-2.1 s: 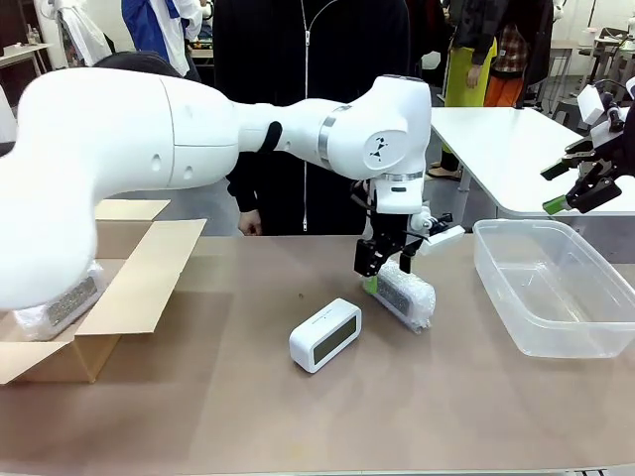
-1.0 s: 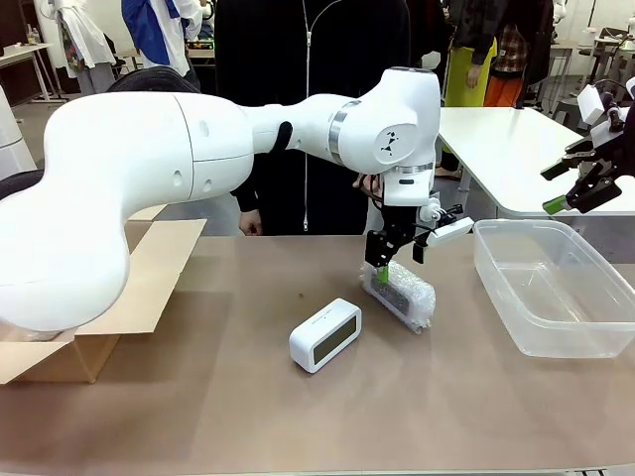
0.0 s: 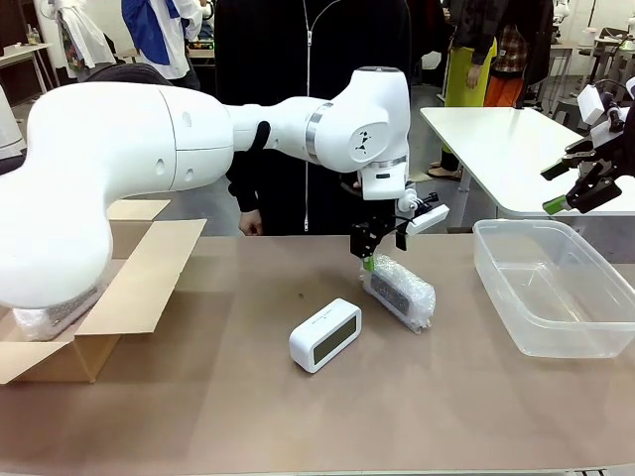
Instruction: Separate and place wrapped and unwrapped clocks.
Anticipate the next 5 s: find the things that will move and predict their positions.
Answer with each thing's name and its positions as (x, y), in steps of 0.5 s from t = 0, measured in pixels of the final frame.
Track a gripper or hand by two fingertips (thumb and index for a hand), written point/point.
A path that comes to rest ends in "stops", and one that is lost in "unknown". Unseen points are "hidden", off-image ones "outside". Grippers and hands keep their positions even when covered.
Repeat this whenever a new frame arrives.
bubble-wrapped clock: (399, 295) (400, 295) (401, 295) (402, 295) (404, 295) (405, 296) (405, 296) (405, 296) (406, 296) (410, 275) (400, 235)
hand on the right: (354, 185)/(365, 192) outside outside outside outside outside outside outside outside (363, 93)/(355, 107) (366, 196)/(372, 203)
robot's left gripper: (371, 269)/(402, 250) (371, 289)/(404, 271) (372, 298)/(406, 282) (385, 294)/(421, 277) (385, 300)/(422, 284) (382, 305)/(418, 291) (387, 304)/(414, 295) (408, 295)/(410, 294) (402, 296)/(419, 291) (410, 277)/(414, 275) (402, 245)/(411, 232)

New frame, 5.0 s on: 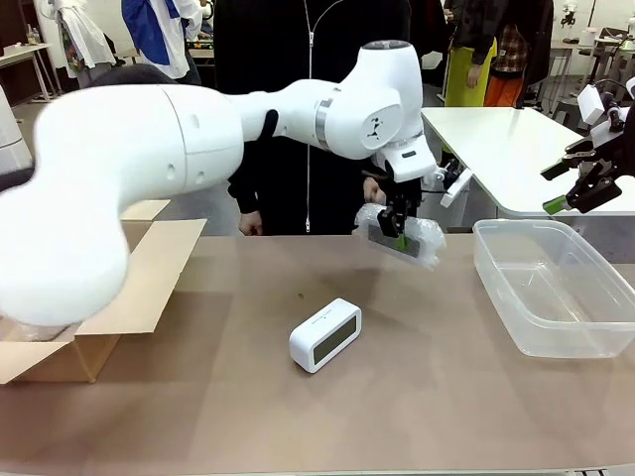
bubble-wrapped clock: (400, 235) (362, 232) (331, 245) (328, 250) (328, 249) (328, 249) (328, 249) (295, 198) (217, 176) (143, 171) (102, 219)
hand on the right: (366, 196)/(372, 203) outside (366, 232)/(371, 235) stops
robot's left gripper: (402, 245)/(411, 232) (371, 232)/(371, 231) (333, 255)/(337, 240) (333, 260)/(339, 239) (333, 260)/(339, 239) (333, 260)/(339, 239) (333, 260)/(338, 239) (306, 209)/(301, 188) (229, 178)/(216, 160) (165, 168)/(146, 155) (125, 216)/(106, 205)

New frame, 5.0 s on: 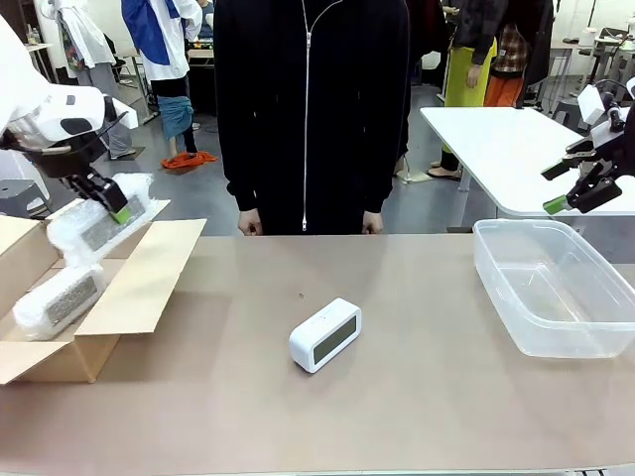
bubble-wrapped clock: (102, 219) (70, 234) (76, 247) (82, 259) (87, 266) (97, 271) (109, 282) stops
robot's left gripper: (125, 216)/(106, 205) (90, 231)/(69, 223) (93, 238)/(68, 234) (86, 251)/(59, 247) (105, 260)/(80, 256) (111, 254)/(79, 246) (116, 254)/(74, 245) (113, 251)/(71, 243) (98, 228)/(52, 218) (81, 216)/(32, 205) (81, 214)/(31, 203)

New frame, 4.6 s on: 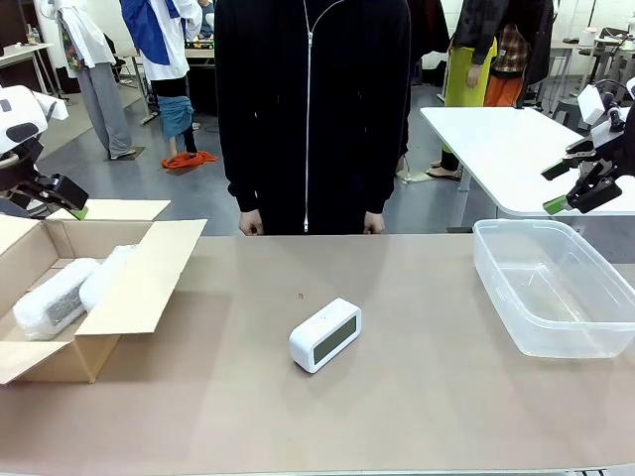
hand on the left: (261, 235)/(255, 237) (260, 235)/(254, 237) (260, 235)/(254, 237) (259, 235)/(253, 237) (259, 235)/(253, 237) (259, 235)/(253, 237) (259, 235)/(253, 237) (259, 235)/(253, 237) (259, 235)/(253, 237) (272, 217)/(265, 223) (294, 186)/(284, 200)
robot's left gripper: (81, 215)/(31, 204) (81, 214)/(32, 203) (81, 214)/(32, 203) (81, 214)/(32, 203) (36, 209)/outside outside outside outside outside outside outside

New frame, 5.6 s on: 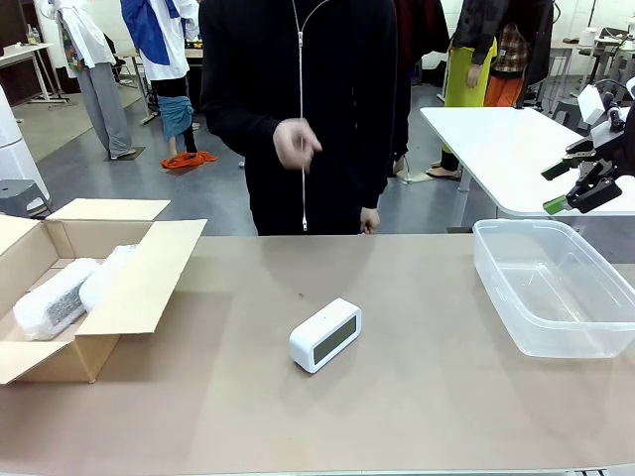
hand on the left: (320, 150)/(308, 173) (318, 168)/(305, 203) (316, 167)/(302, 202) (316, 167)/(298, 200) (317, 167)/(299, 200) (319, 167)/(301, 200) stops
robot's right gripper: (545, 179)/(546, 209) (545, 179)/(546, 209) (545, 179)/(546, 209) (518, 167)/(527, 201) (466, 150)/(490, 185) (410, 144)/(447, 178) (356, 167)/(400, 199) (319, 235)/(367, 264) (317, 267)/(355, 299) (325, 298)/(361, 327) (311, 305)/(349, 333)

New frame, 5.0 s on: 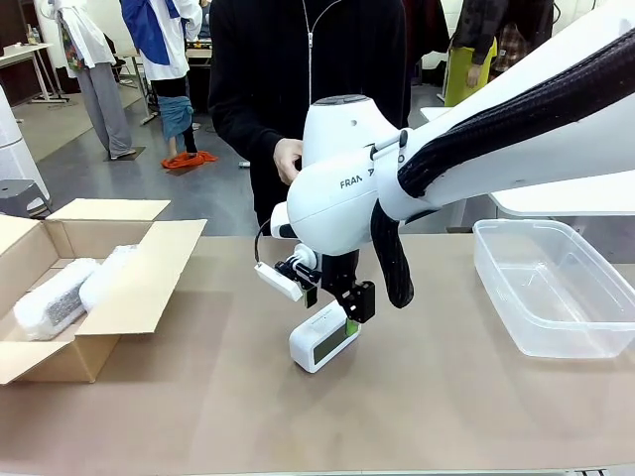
unwrapped white digital clock: (325, 335) (325, 335) (325, 335) (325, 335) (325, 335) (326, 335) (328, 336) (334, 331) (345, 296) (356, 260) (363, 239)
hand on the left: (319, 167)/(306, 199) (319, 167)/(306, 199) (319, 167)/(306, 199) (319, 167)/(306, 199) (319, 167)/(306, 199) (319, 167)/(305, 199) (319, 166)/(305, 199) (314, 170)/(301, 201) (293, 195)/(282, 214) (271, 219)/(263, 228) (258, 234)/(252, 236)
robot's right gripper: (311, 305)/(349, 333) (311, 306)/(347, 333) (311, 306)/(347, 333) (311, 309)/(347, 336) (305, 326)/(339, 352) (305, 339)/(335, 361) (313, 344)/(331, 357) (321, 348)/(325, 351) (337, 333)/(342, 336) (346, 273)/(360, 288) (343, 233)/(350, 245)

